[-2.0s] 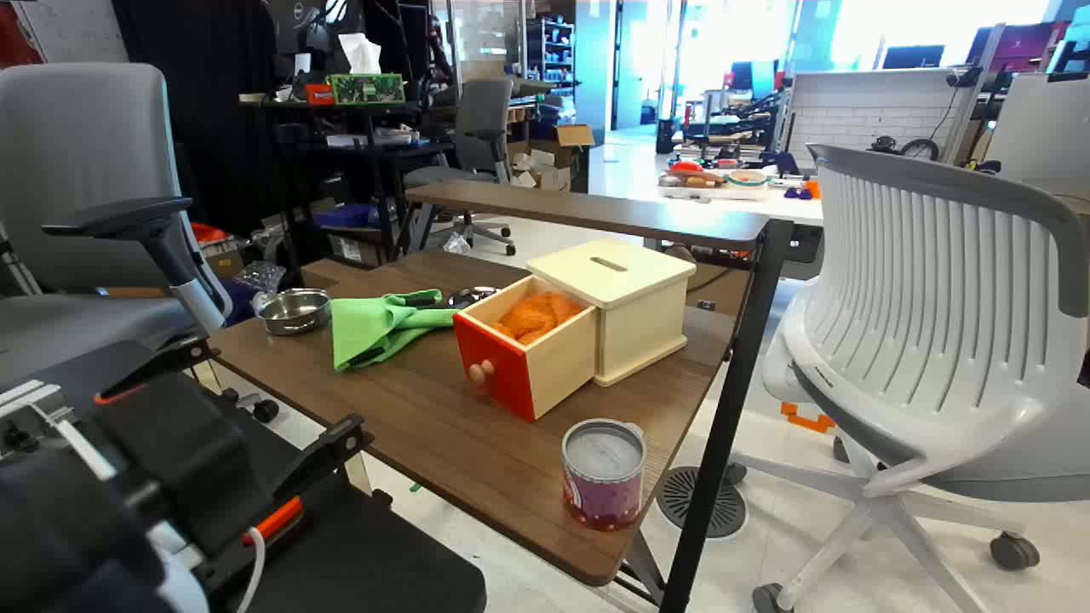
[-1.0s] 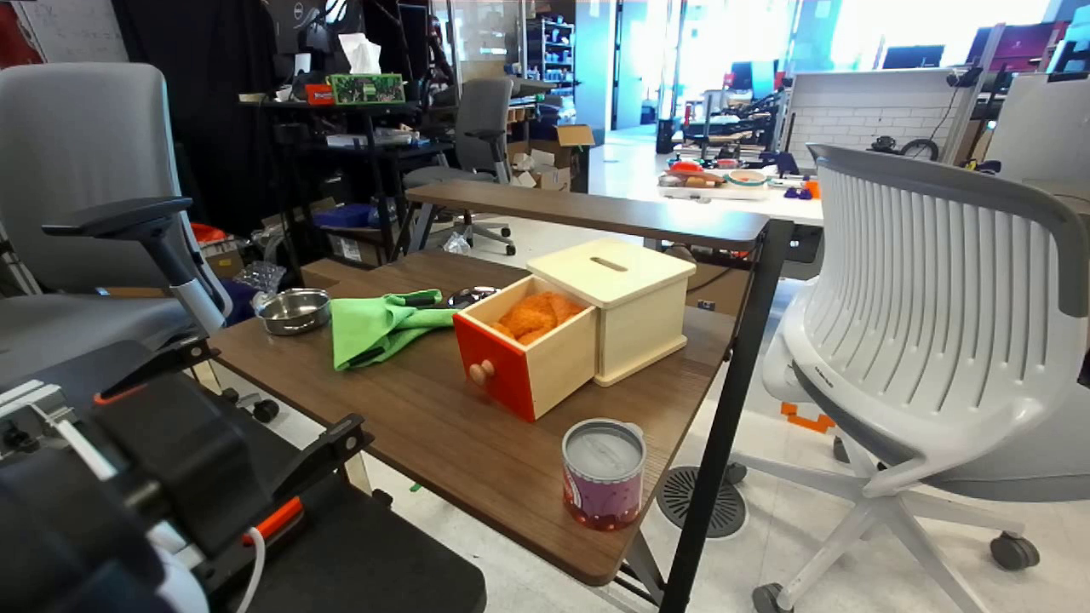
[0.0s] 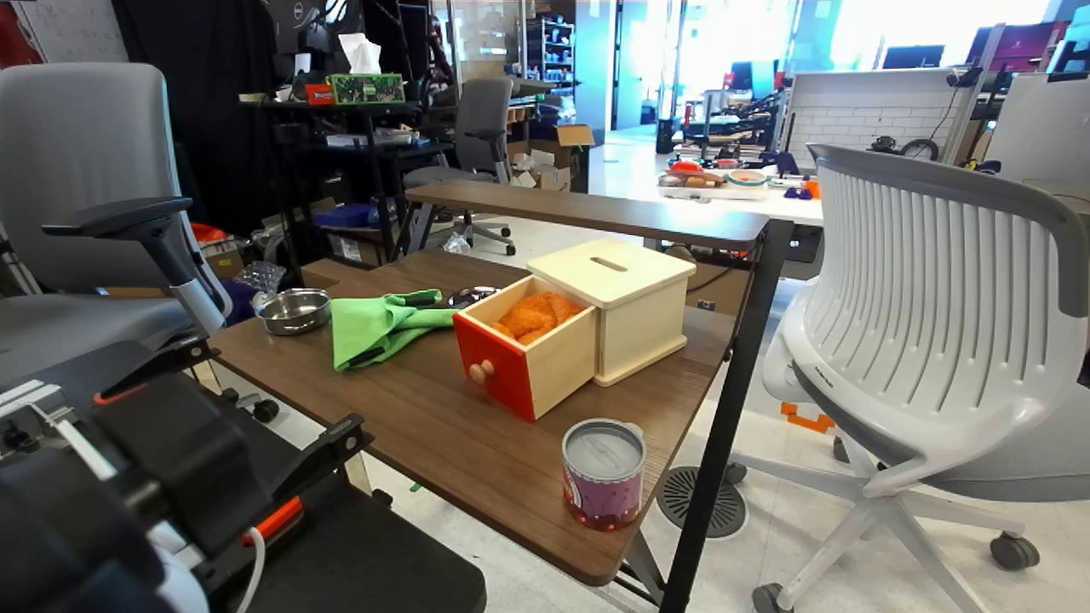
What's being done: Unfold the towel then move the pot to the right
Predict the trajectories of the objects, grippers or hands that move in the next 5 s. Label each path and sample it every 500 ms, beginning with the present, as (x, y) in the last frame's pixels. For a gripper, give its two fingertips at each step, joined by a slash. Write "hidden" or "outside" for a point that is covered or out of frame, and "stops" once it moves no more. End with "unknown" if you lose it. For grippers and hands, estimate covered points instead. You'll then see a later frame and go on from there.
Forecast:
gripper: outside outside outside/(170, 10) (303, 93)/(254, 91) (351, 200)/(302, 184) (377, 258)/(334, 237) (388, 263)/(349, 242) (397, 287)/(362, 265) (409, 306)/(382, 287) (408, 305)/(399, 298) (406, 296)/(406, 295)

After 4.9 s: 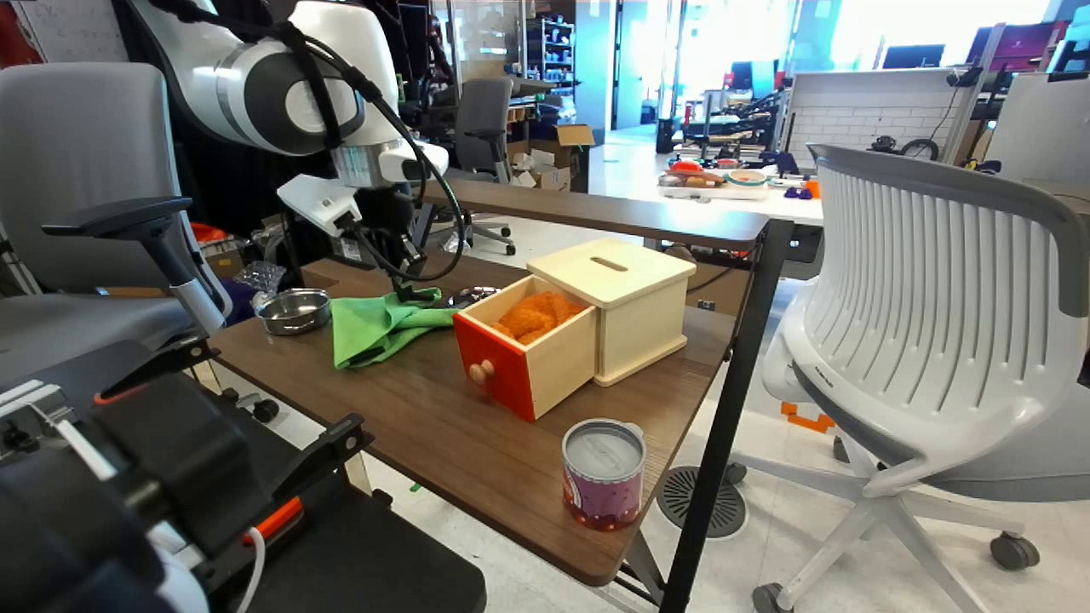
green towel: (385, 325) (391, 298) (396, 271) (388, 275) (384, 289) (385, 298) stops
gripper: (406, 298)/(405, 297) (402, 242)/(402, 242) (387, 172)/(386, 172) (363, 202)/(362, 201) (358, 237)/(357, 237) (357, 263)/(356, 263) (353, 276)/(351, 276) (364, 276)/(343, 265) (344, 283)/(305, 265) (320, 298)/(277, 278) (308, 312)/(264, 293)

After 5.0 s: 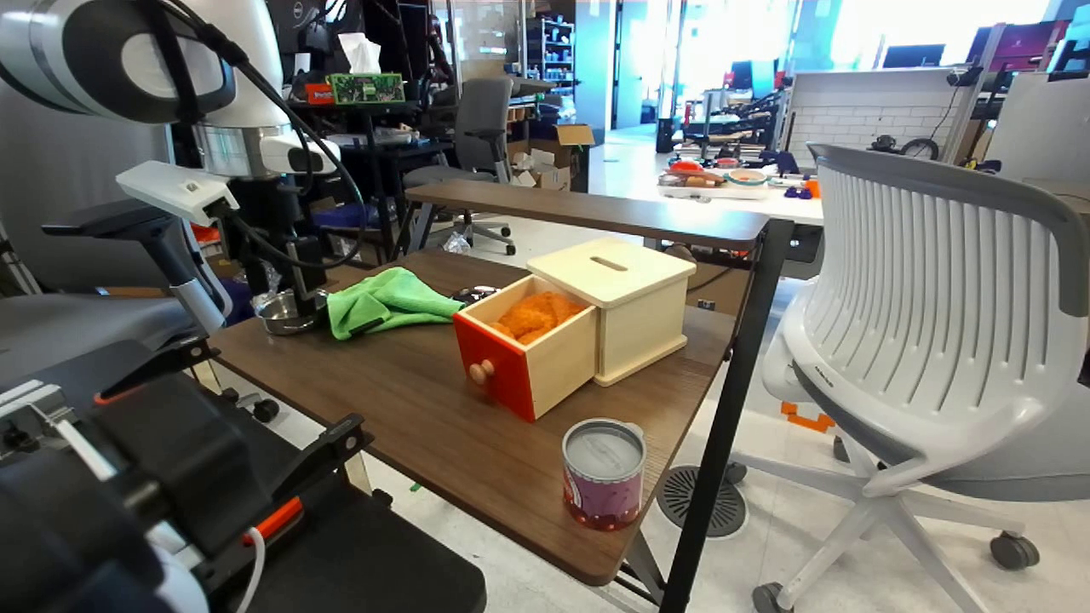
small steel pot: (293, 310) (293, 310) (293, 310) (293, 310) (292, 310) (290, 310) (284, 310) (262, 303) (231, 291) (278, 276) (353, 261)
gripper: (308, 312)/(264, 293) (292, 326)/(250, 306) (295, 327)/(257, 305) (307, 315)/(270, 294) (309, 323)/(272, 302) (320, 319)/(285, 300) (312, 328)/(297, 320) (298, 319)/(295, 318) (266, 304)/(263, 303) (302, 255)/(298, 254) (390, 272)/(387, 271)

